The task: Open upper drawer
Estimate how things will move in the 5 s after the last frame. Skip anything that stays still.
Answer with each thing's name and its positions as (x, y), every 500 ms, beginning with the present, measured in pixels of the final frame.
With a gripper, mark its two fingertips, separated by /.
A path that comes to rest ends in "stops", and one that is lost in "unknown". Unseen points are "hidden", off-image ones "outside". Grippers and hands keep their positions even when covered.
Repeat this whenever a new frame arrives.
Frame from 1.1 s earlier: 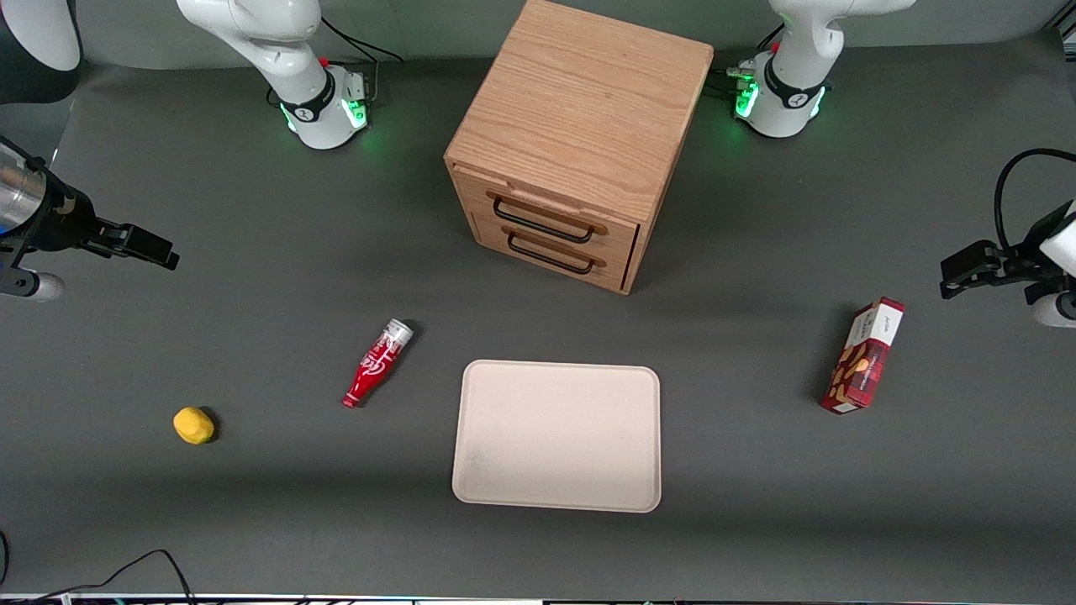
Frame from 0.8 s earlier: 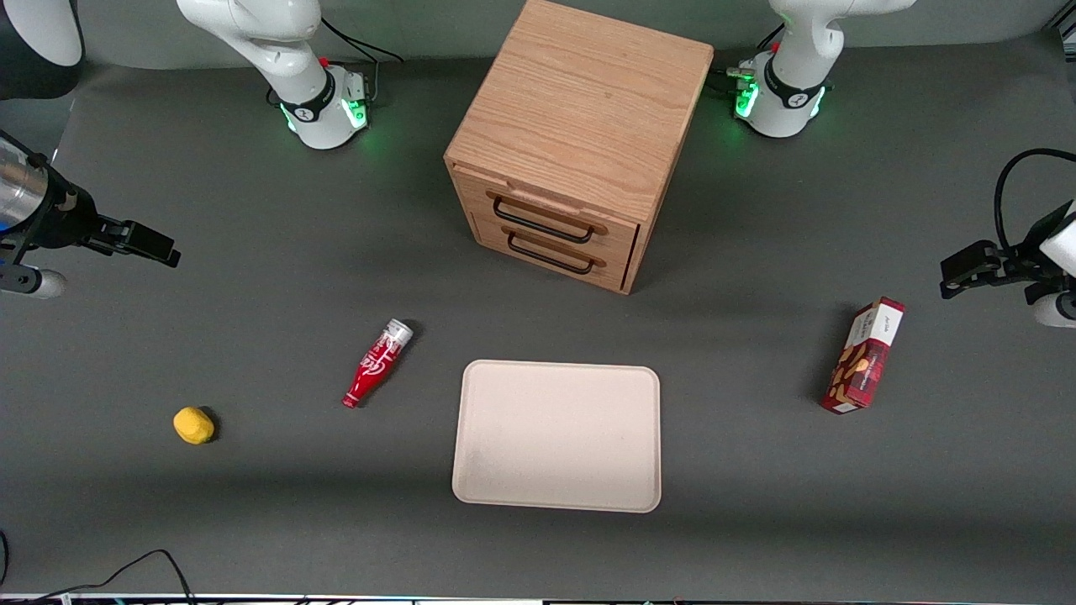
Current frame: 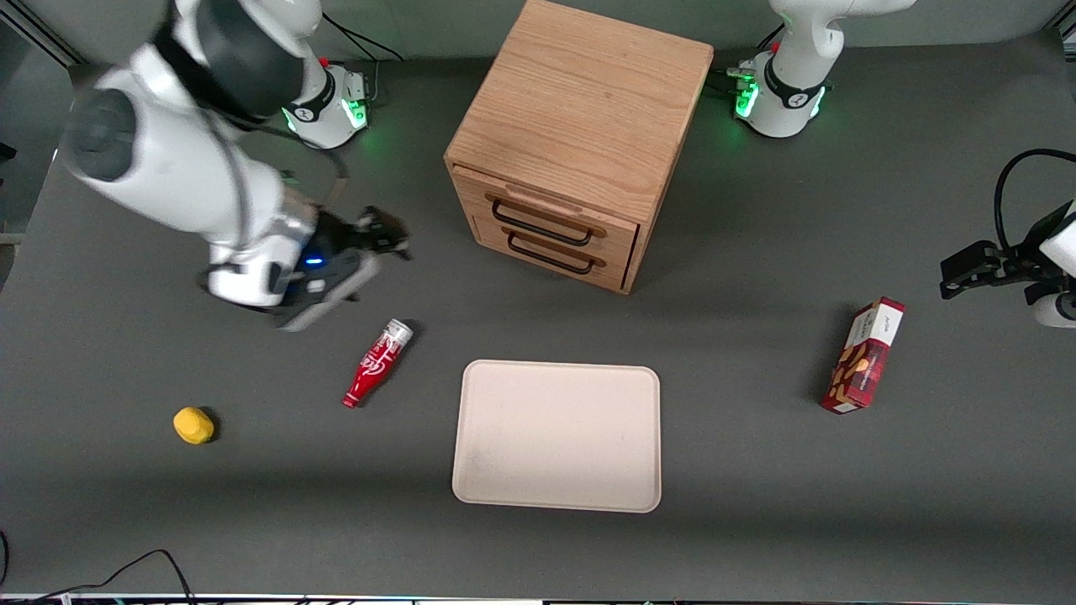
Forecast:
wooden upper drawer with black handle: (572, 150) (572, 150) (572, 150) (570, 152) (567, 161) (563, 170) (556, 187) (547, 208) (538, 230) (529, 249) (524, 260)
gripper: (348, 295)/(399, 259) (495, 278)/(523, 227) (519, 265)/(541, 215) (520, 265)/(541, 216) (512, 278)/(534, 231) (509, 286)/(531, 239) (498, 316)/(524, 271) (475, 337)/(505, 292) (458, 355)/(491, 311) (447, 371)/(482, 328) (436, 389)/(473, 346)

